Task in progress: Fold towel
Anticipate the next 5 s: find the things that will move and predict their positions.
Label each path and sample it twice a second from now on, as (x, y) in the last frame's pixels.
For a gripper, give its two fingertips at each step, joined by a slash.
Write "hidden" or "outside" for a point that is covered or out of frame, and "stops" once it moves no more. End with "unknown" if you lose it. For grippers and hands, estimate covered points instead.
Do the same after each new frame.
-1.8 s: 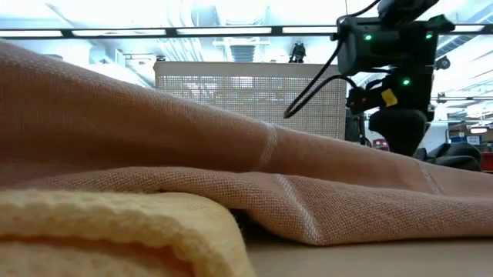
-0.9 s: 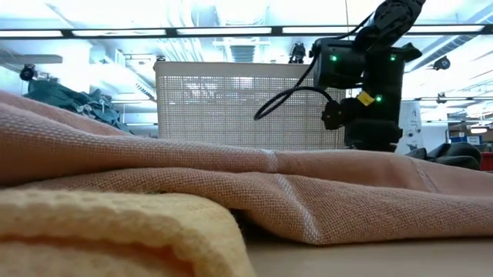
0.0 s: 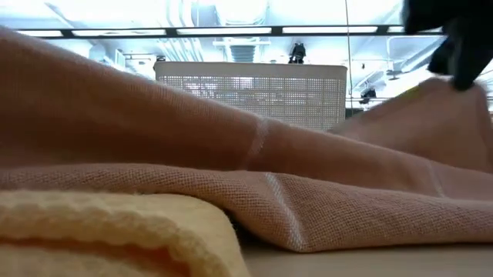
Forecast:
pink towel with white stripes: (258, 155) (277, 158) (297, 160) (294, 163) (293, 167) (277, 150) (258, 128) (246, 138) (252, 125) (245, 168) (255, 186)
folded yellow waffle towel: (112, 237) (112, 237) (112, 237) (112, 237) (112, 237) (113, 242) (114, 247) hidden (114, 240) hidden (112, 241)

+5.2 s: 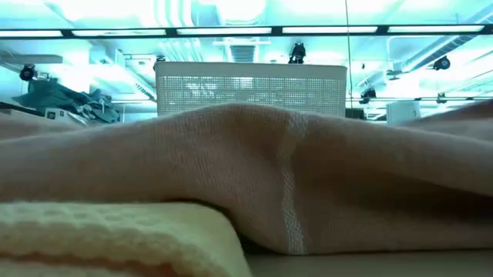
pink towel with white stripes: (266, 177) (266, 178) (266, 182) (266, 182) (266, 182) (262, 181) (246, 178) stops
folded yellow waffle towel: (112, 241) (112, 239) (112, 239) (112, 239) (113, 239) (106, 235) (66, 226) (69, 227) stops
left gripper: outside outside outside outside outside outside (27, 158)/(33, 156) (154, 63)/(162, 53) (260, 62)/(268, 50) (279, 95)/(286, 85) (307, 135)/(315, 129)
right gripper: outside outside outside outside outside (461, 174)/(471, 174) (377, 175)/(387, 175) outside outside outside outside

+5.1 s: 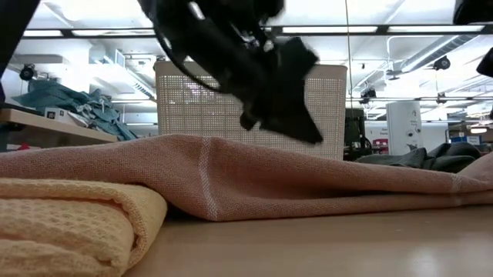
pink towel with white stripes: (246, 178) (246, 178) (231, 174) (231, 174) (242, 177) (251, 180) (254, 181) (255, 183) (258, 181) (259, 181) (256, 185)
folded yellow waffle towel: (71, 227) (71, 227) (71, 227) (71, 227) (68, 224) (66, 222) (64, 222) (54, 223) (53, 224) stops
left gripper: (314, 143)/(322, 139) (297, 180)/(306, 178) (260, 180)/(268, 178) (333, 167)/(340, 163) (323, 175)/(332, 173) (324, 180)/(334, 179) (366, 173)/(375, 169) (393, 157)/(402, 152) (394, 134)/(403, 128) (399, 122)/(406, 110) (343, 124)/(352, 96)
right gripper: outside outside outside (467, 174)/(478, 182) outside outside outside outside outside outside (459, 161)/(470, 161)

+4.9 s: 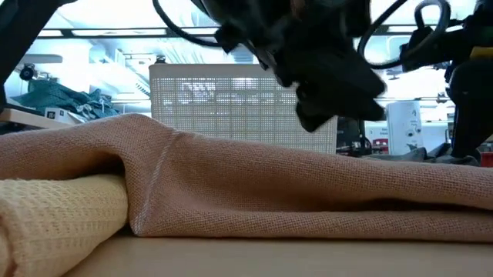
folded yellow waffle towel: (49, 223) (49, 223) (49, 223) (49, 223) (48, 224) (58, 227) (66, 229) stops
left gripper: (379, 119)/(384, 88) (224, 134)/(244, 118) (160, 100)/(167, 95) (79, 80)/(86, 77) (23, 154)/(30, 151) (30, 157)/(37, 154) (48, 132)/(55, 127) (4, 160)/(14, 157) (0, 180)/(0, 177) (0, 182)/(0, 180) outside
right gripper: (453, 160)/(464, 160) (479, 163)/(489, 164) (484, 157)/(491, 160) outside outside outside outside (465, 128)/(475, 132) (447, 120)/(459, 125) (447, 129)/(459, 132) (447, 114)/(461, 119)

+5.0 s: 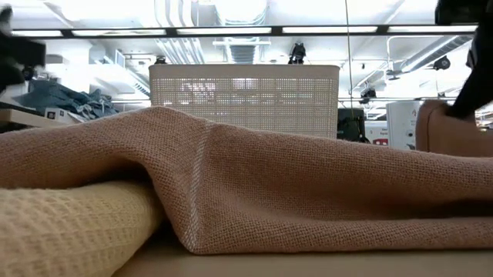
pink towel with white stripes: (263, 181) (260, 160) (257, 140) (254, 123) (253, 125) (250, 139) (246, 169) (245, 182) (262, 175) (262, 171) (262, 188)
folded yellow waffle towel: (66, 229) (68, 230) (71, 231) (73, 232) (72, 237) (68, 242) hidden hidden (74, 240) (94, 237) (94, 236)

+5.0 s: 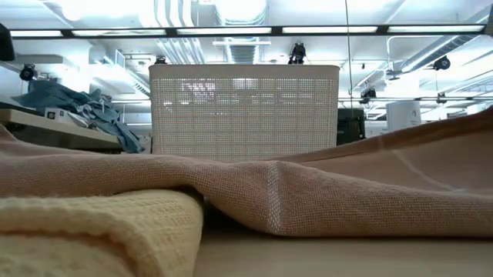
pink towel with white stripes: (262, 188) (258, 191) (255, 195) (254, 192) (254, 187) (255, 187) (257, 193) stops
folded yellow waffle towel: (94, 236) (94, 236) (94, 236) (89, 234) (84, 231) (75, 229) (61, 229) (55, 229) stops
left gripper: outside outside outside outside outside outside outside (12, 88)/(19, 82) (149, 94)/(157, 88) (164, 111)/(171, 107) (100, 123)/(106, 121)

